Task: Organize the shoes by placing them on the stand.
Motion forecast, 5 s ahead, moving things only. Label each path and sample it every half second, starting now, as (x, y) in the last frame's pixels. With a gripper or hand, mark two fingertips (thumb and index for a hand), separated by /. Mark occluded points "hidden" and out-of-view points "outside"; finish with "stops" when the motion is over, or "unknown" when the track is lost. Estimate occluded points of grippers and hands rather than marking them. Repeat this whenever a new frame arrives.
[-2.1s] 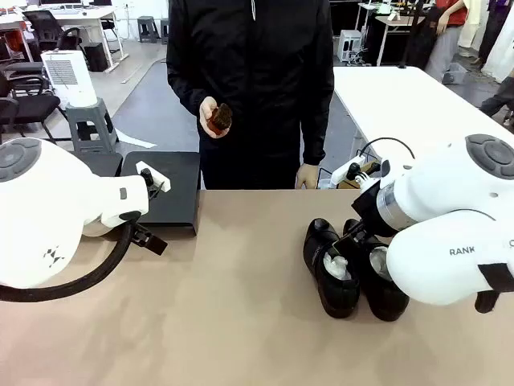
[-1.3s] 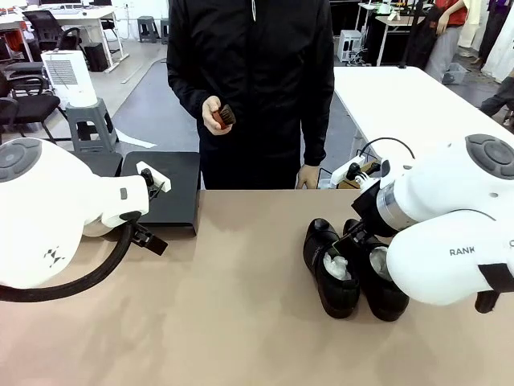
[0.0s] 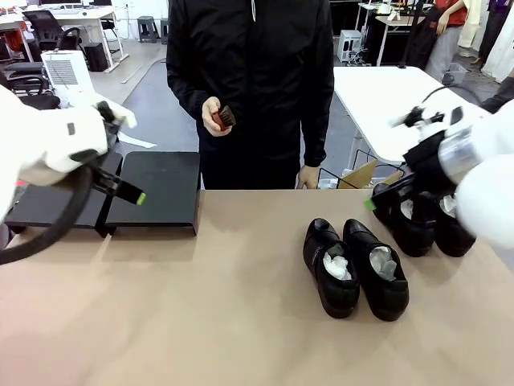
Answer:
black leather shoe: (403, 220) (403, 220) (403, 220) (403, 220) (403, 220) (403, 220) (400, 215) (379, 192) (334, 157) (289, 122) (272, 112)
wooden shoe brush: (223, 118) (224, 119) (224, 119) (225, 120) (224, 119) (217, 118) (213, 117) (213, 118) (205, 118) (197, 119) (198, 116)
hand on the left: (214, 111)/(230, 129) (215, 112)/(231, 129) (215, 112)/(232, 129) (216, 113)/(232, 130) (215, 112)/(231, 130) (208, 112)/(225, 128) (204, 111)/(221, 128) (204, 110)/(221, 128) (196, 112)/(213, 129) (189, 113)/(205, 129) (190, 110)/(206, 126)
hand on the right: (299, 188)/(309, 194) (300, 188)/(310, 194) (300, 188)/(310, 194) (300, 188)/(310, 193) (315, 189)/(331, 190) (377, 197)/(415, 194) (381, 203)/(418, 196) (365, 177)/(392, 176) (321, 141)/(345, 151) (277, 105)/(298, 126) (265, 92)/(282, 123)
robot's left gripper: (141, 200)/(107, 182) (91, 179)/(58, 171) (59, 168)/(25, 164) (63, 182)/(29, 178) stops
robot's right gripper: (398, 189)/(367, 205) (481, 196)/(454, 205) outside/(512, 216) outside outside outside outside outside outside/(512, 213) (458, 210)/(425, 226) (458, 212)/(424, 226)

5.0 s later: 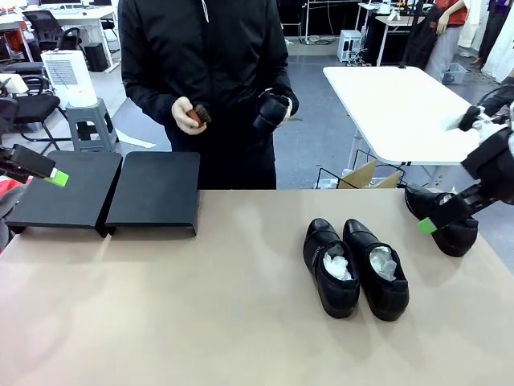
black leather shoe: (331, 268) (331, 268) (331, 268) (331, 268) (331, 268) (331, 268) (331, 268) (330, 267) (323, 264) (307, 259) (292, 272)
black leather shoe: (272, 112) (264, 101) (273, 98) (269, 91) (267, 97) (273, 112) (272, 119) (270, 124) (268, 128) (268, 123) (269, 104)
wooden shoe brush: (198, 116) (247, 88) (267, 81) (257, 78) (253, 78) (263, 92) (268, 99) (269, 104) (261, 116) (257, 117) (257, 97)
hand on the left: (190, 110)/(206, 126) (251, 76)/(246, 96) (273, 69)/(265, 87) (262, 70)/(256, 89) (259, 71)/(255, 86) (263, 85)/(278, 87) (265, 91)/(281, 95) (264, 96)/(280, 99) (257, 107)/(273, 114) (254, 108)/(267, 117) (258, 83)/(263, 97)
hand on the right: (265, 92)/(282, 123) (284, 85)/(268, 119) (294, 83)/(277, 117) (286, 83)/(275, 111) (283, 79)/(287, 105) (286, 83)/(287, 114) (285, 84)/(289, 119) (281, 94)/(292, 124) (276, 102)/(289, 127) (278, 103)/(287, 124) (286, 95)/(284, 115)
robot's right gripper: (458, 212)/(424, 226) (404, 235)/(363, 254) (375, 251)/(344, 260) (365, 261)/(335, 262) (363, 268)/(334, 267) (360, 275)/(333, 274) (357, 279)/(333, 279) (349, 279)/(345, 279) (344, 275)/(342, 275) (332, 270)/(330, 270) (311, 281)/(309, 281)

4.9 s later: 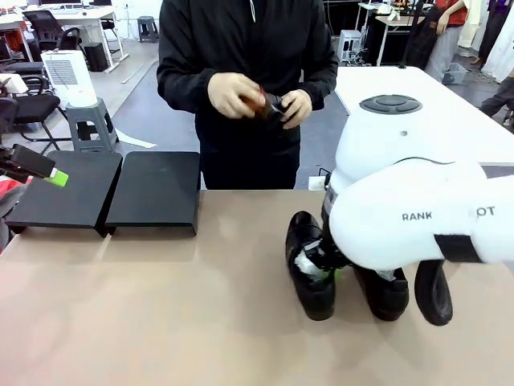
black leather shoe: (311, 265) (247, 292) (239, 304) stops
black leather shoe: (267, 111) (286, 90) (304, 93) (304, 94) (304, 90) (304, 89) (305, 88) (311, 87) (315, 87) (321, 87) (328, 88)
wooden shoe brush: (256, 102) (268, 83) (284, 75) (287, 70) (285, 67) (287, 61) (290, 60) (289, 66) (292, 76) stops
hand on the left: (259, 88)/(263, 104) (268, 70)/(269, 84) (288, 62)/(280, 82) (292, 58)/(282, 78) (291, 57)/(280, 76) (294, 50)/(284, 69) (299, 47)/(288, 66) (304, 53)/(290, 69) (307, 64)/(294, 78) (305, 69)/(293, 84) (300, 67)/(289, 84)
hand on the right: (284, 101)/(283, 120) (300, 80)/(296, 108) (312, 76)/(305, 111) (314, 78)/(297, 111) (313, 76)/(289, 104) (306, 76)/(278, 94) (306, 83)/(278, 94) (317, 101)/(290, 111) (331, 102)/(307, 117) (331, 101)/(317, 114) (321, 107)/(320, 109)
robot's left gripper: (63, 182)/(29, 178) (63, 182)/(29, 178) (63, 182)/(29, 178) (63, 182)/(29, 178) (63, 182)/(29, 178) (63, 182)/(29, 178) (63, 182)/(29, 178) (63, 182)/(29, 178) (82, 195)/(43, 193) (95, 204)/(55, 202) (176, 296)/(125, 288)
robot's right gripper: (326, 277)/(324, 277) (258, 318)/(256, 318) (257, 320)/(255, 320) (272, 315)/(247, 313) (290, 311)/(243, 313) (290, 311)/(243, 312) (290, 311)/(242, 312) (312, 295)/(264, 299) (394, 255)/(344, 248) (393, 257)/(341, 252) (393, 257)/(341, 252)

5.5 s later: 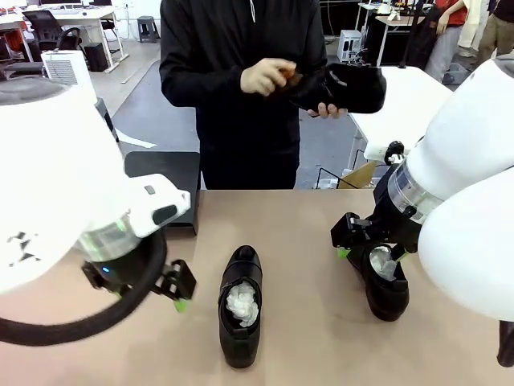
black leather shoe: (240, 306) (240, 306) (240, 306) (240, 306) (240, 306) (241, 306) (244, 306) (247, 306) (243, 306) (183, 256) (143, 232)
black leather shoe: (335, 89) (331, 79) (331, 78) (331, 78) (332, 79) (322, 92) (315, 96) (328, 86) (320, 88) (321, 98) (304, 101)
wooden shoe brush: (287, 77) (291, 70) (292, 69) (291, 69) (291, 70) (294, 73) (320, 71) (300, 78) (307, 83) (300, 67) (323, 84)
hand on the left: (295, 66)/(285, 84) (291, 59)/(294, 70) (293, 58)/(295, 70) (295, 59)/(293, 74) (298, 60)/(292, 78) (307, 62)/(301, 72) (334, 67)/(345, 60) (307, 66)/(303, 86) (307, 72)/(314, 83) (308, 55)/(300, 72) (325, 90)/(340, 84)
hand on the right: (312, 112)/(322, 104) (299, 104)/(308, 85) (299, 100)/(307, 83) (302, 97)/(310, 85) (305, 94)/(312, 88) (314, 116)/(322, 111) (313, 119)/(325, 113) (307, 106)/(316, 101) (299, 107)/(310, 103) (286, 113)/(296, 109) (281, 125)/(291, 122)
robot's left gripper: (183, 306)/(133, 298) (261, 322)/(208, 314) (285, 311)/(235, 305) (290, 317)/(240, 313) (297, 321)/(249, 314) (301, 326)/(255, 319) (287, 321)/(263, 318) (268, 319)/(266, 319) (266, 318)/(264, 317) (207, 271)/(205, 271) (157, 243)/(155, 243)
robot's right gripper: (393, 257)/(342, 252) (393, 257)/(342, 252) (419, 256)/(366, 248) (495, 266)/(433, 247) outside/(451, 251) stops

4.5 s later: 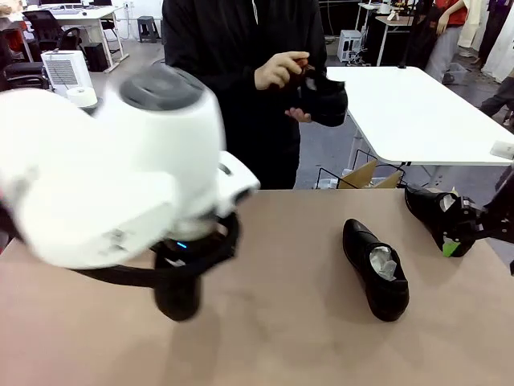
black leather shoe: (183, 256) (143, 232) (61, 176) (28, 157) (29, 161) (29, 165) (38, 161) (42, 169) (42, 174) (41, 179) (41, 179)
black leather shoe: (321, 98) (304, 101) (318, 104) (321, 109) (317, 116) (314, 124) (367, 181) (396, 218) stops
wooden shoe brush: (300, 67) (323, 84) (263, 101) (235, 111) (229, 118) (223, 125) (234, 128) (243, 128) (245, 129) (234, 130) (225, 126)
hand on the left: (308, 55)/(300, 72) (325, 90)/(340, 84) (263, 93)/(270, 105) (234, 99)/(238, 117) (228, 107)/(232, 125) (222, 116)/(226, 133) (234, 118)/(236, 136) (243, 119)/(245, 138) (245, 118)/(247, 138) (233, 121)/(236, 140) (223, 117)/(230, 135)
hand on the right: (286, 113)/(296, 109) (281, 125)/(291, 122) (295, 123)/(303, 120) (301, 118)/(312, 116) (302, 110)/(319, 112) (302, 103)/(325, 107) (360, 159)/(384, 166) (396, 195)/(414, 198) (398, 195)/(418, 201) (296, 185)/(308, 189) (282, 177)/(285, 180)
robot's left gripper: (207, 271)/(205, 271) (157, 243)/(155, 243) (91, 191)/(89, 191) (39, 157)/(37, 156) (41, 160)/(39, 160) (34, 175)/(32, 175) (44, 170)/(42, 169) (47, 181)/(46, 181) (47, 185)/(45, 185) (51, 182)/(32, 178) (54, 173)/(28, 169)

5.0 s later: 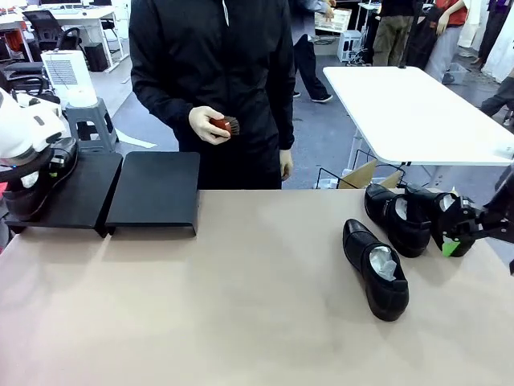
black leather shoe: (443, 220) (443, 220) (443, 220) (443, 220) (437, 178) (430, 126) (360, 121) (289, 115) (262, 105) (270, 101) (275, 97)
wooden shoe brush: (225, 126) (226, 123) (243, 124) (239, 124) (245, 124) (255, 124) (235, 125) (216, 127) (238, 96) (264, 84) (267, 82)
hand on the left: (223, 117)/(230, 135) (223, 114)/(230, 132) (242, 114)/(247, 133) (238, 115)/(240, 134) (244, 115)/(247, 134) (253, 114)/(259, 133) (233, 116)/(240, 134) (214, 117)/(220, 135) (241, 85)/(238, 103) (270, 73)/(263, 89) (272, 69)/(263, 87)
hand on the right: (282, 177)/(285, 180) (290, 177)/(295, 181) (378, 167)/(391, 170) (414, 195)/(445, 191) (411, 165)/(438, 175) (402, 117)/(418, 147) (343, 108)/(349, 141) (284, 98)/(281, 135) (266, 86)/(261, 126) (285, 91)/(270, 123) (294, 93)/(275, 121)
robot's left gripper: (54, 173)/(28, 169) (55, 177)/(28, 173) (57, 177)/(31, 173) (89, 206)/(65, 199) (70, 199)/(43, 193) stops
robot's right gripper: (512, 271)/(448, 251) (512, 271)/(448, 251) (512, 271)/(448, 251) outside/(488, 270) outside outside (471, 283)/(413, 292) (451, 280)/(397, 290) (389, 271)/(345, 279) (375, 275)/(335, 281) (372, 278)/(333, 283)

